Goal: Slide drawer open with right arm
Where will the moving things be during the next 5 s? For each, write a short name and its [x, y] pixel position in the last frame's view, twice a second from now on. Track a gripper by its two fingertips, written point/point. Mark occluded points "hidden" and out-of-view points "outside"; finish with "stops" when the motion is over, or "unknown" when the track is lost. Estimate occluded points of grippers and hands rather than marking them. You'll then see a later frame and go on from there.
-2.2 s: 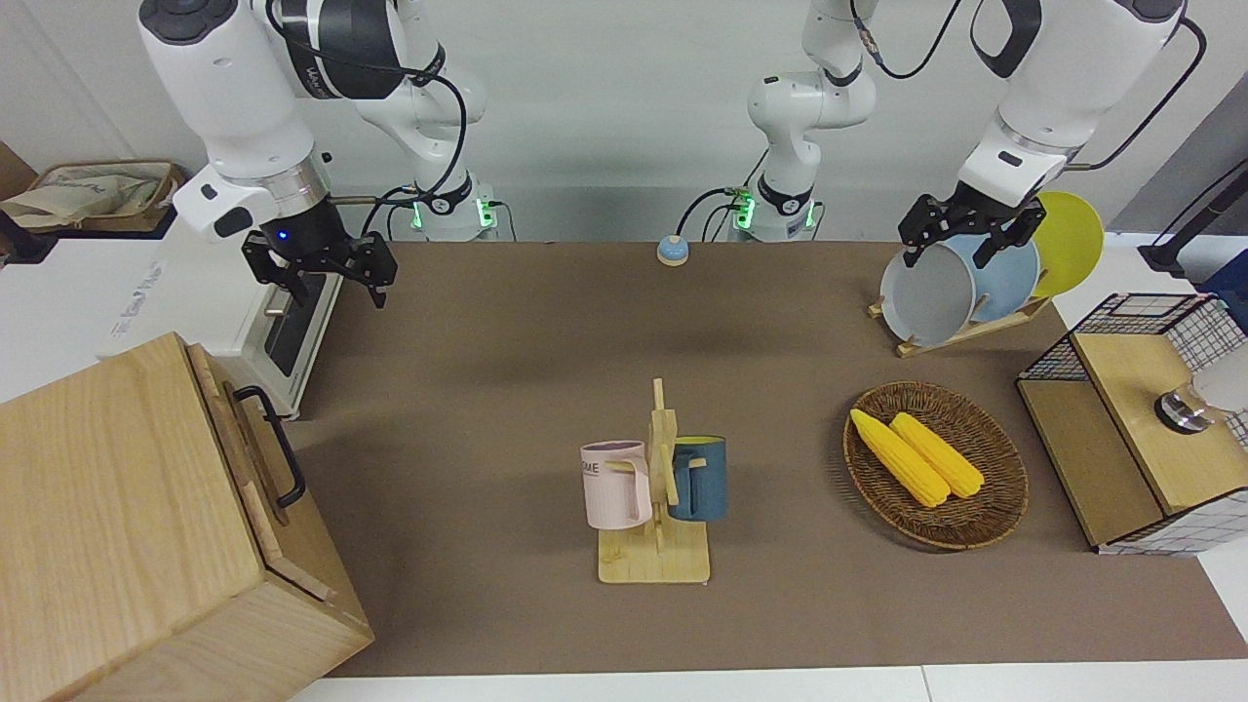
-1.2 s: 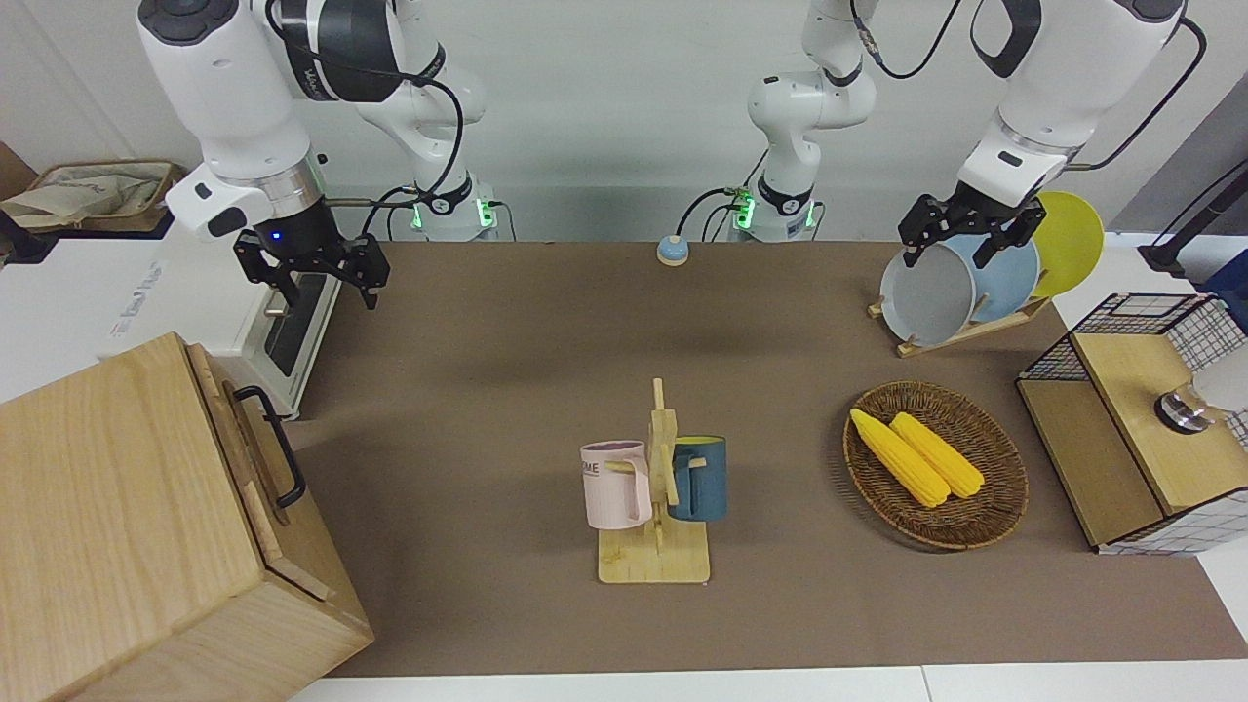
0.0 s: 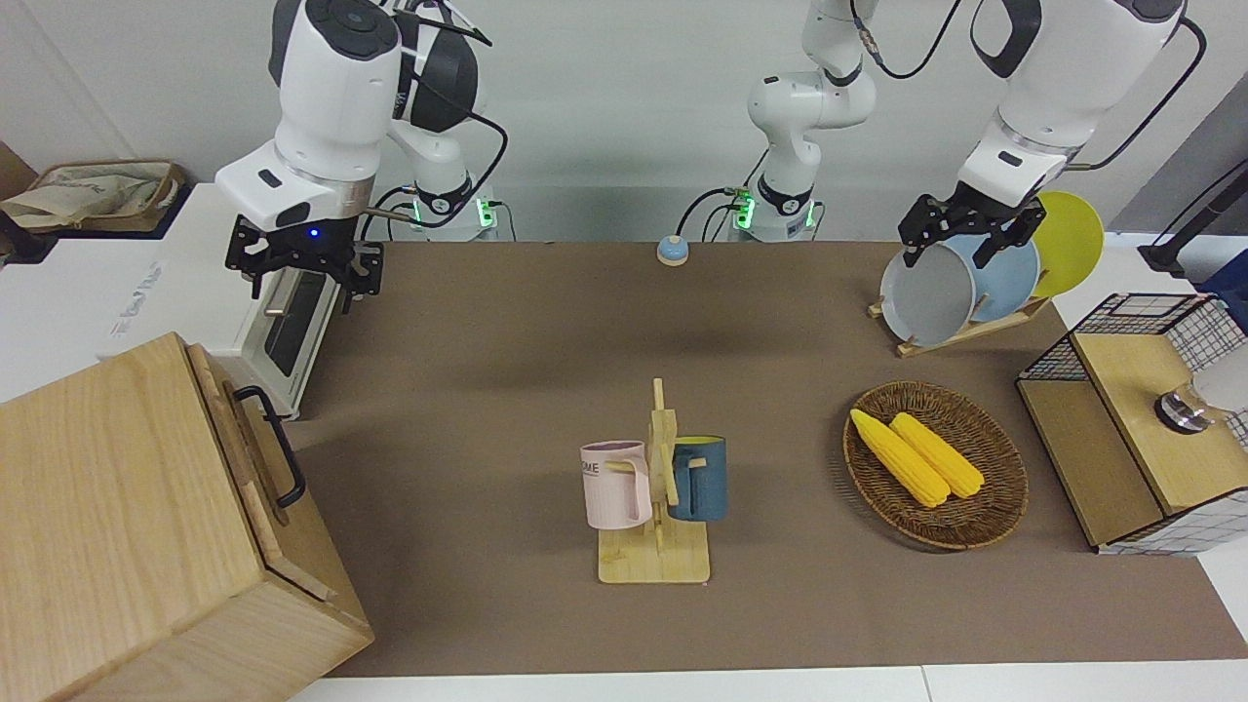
wooden drawer with black handle: [172, 511] [172, 511] [172, 511] [172, 511] [172, 511] [172, 511] [172, 511] [173, 510] [205, 495] [247, 476] [293, 450]
small green box: hidden hidden hidden hidden hidden hidden hidden hidden hidden [281, 435] [333, 407]
left gripper: [255, 296]/[345, 310] [261, 333]/[340, 351] [267, 371]/[335, 392] [267, 393]/[323, 421] [267, 416]/[311, 450] [265, 431]/[297, 463] [262, 441]/[283, 463] [260, 450]/[270, 464] [296, 432]/[306, 446] [343, 408]/[353, 421] [393, 378]/[403, 392]

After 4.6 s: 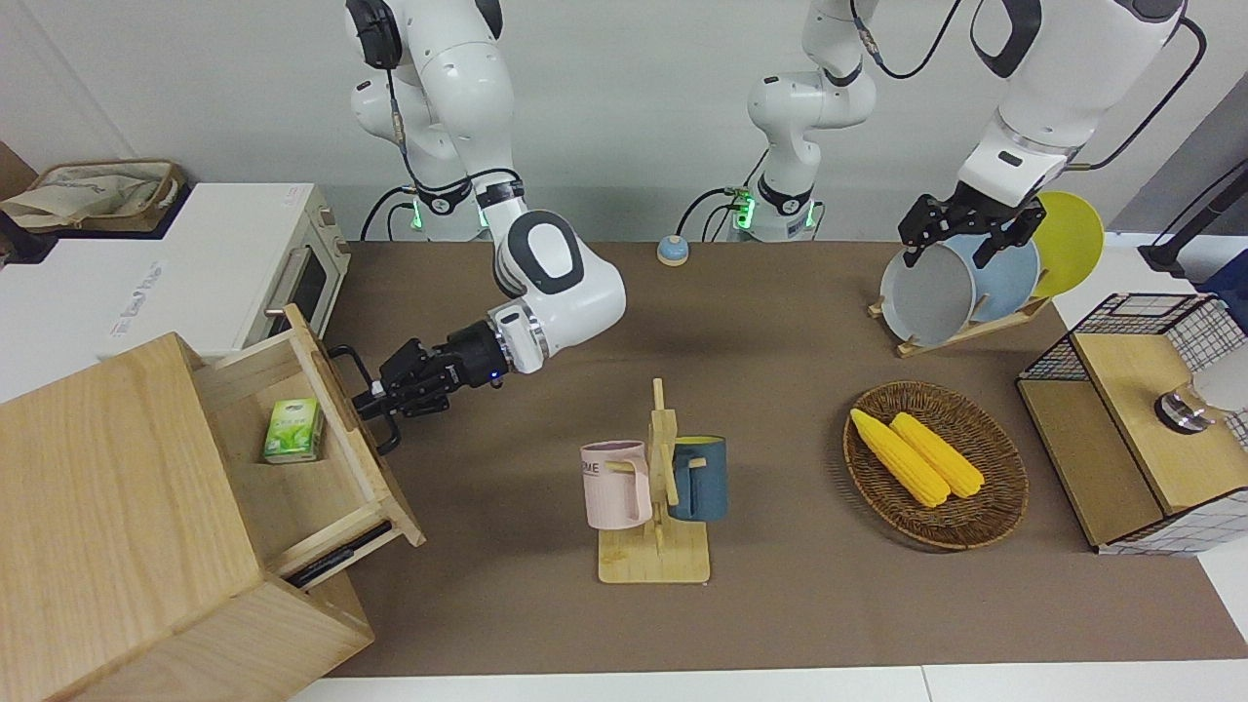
wooden drawer with black handle: [257, 470] [300, 446] [326, 431] [337, 425] [353, 417] stops
small green box: [293, 429] [341, 403] [370, 388] [382, 381] [401, 370] stops
left gripper: [355, 402]/[365, 415] [402, 373]/[412, 387] [433, 355]/[442, 369] [442, 349]/[452, 363] [463, 339]/[473, 352] [474, 329]/[487, 352] [482, 320]/[500, 354] [492, 312]/[516, 354] [520, 303]/[552, 343] [538, 291]/[576, 328] [500, 277]/[549, 306]

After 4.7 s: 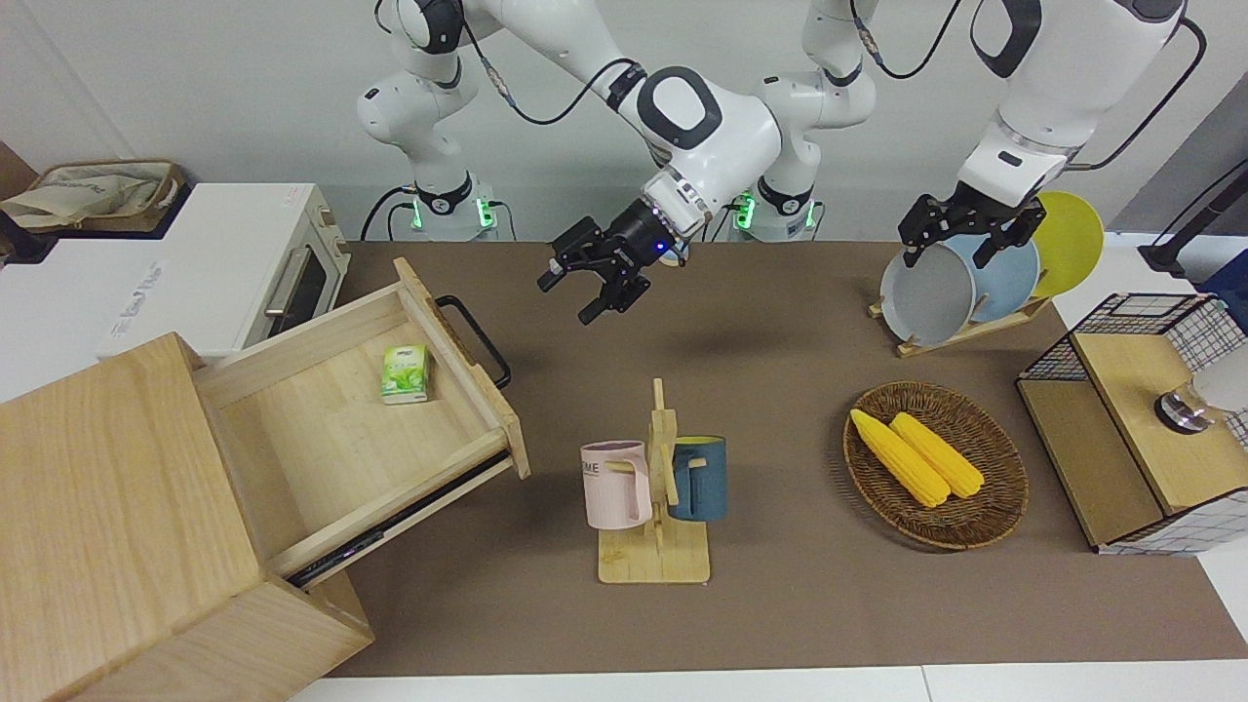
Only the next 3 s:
left gripper: [540, 287]/[581, 322] [465, 269]/[521, 292] [390, 251]/[460, 262] [319, 235]/[402, 235] [304, 253]/[384, 255] [292, 265]/[371, 267] [284, 269]/[364, 271]

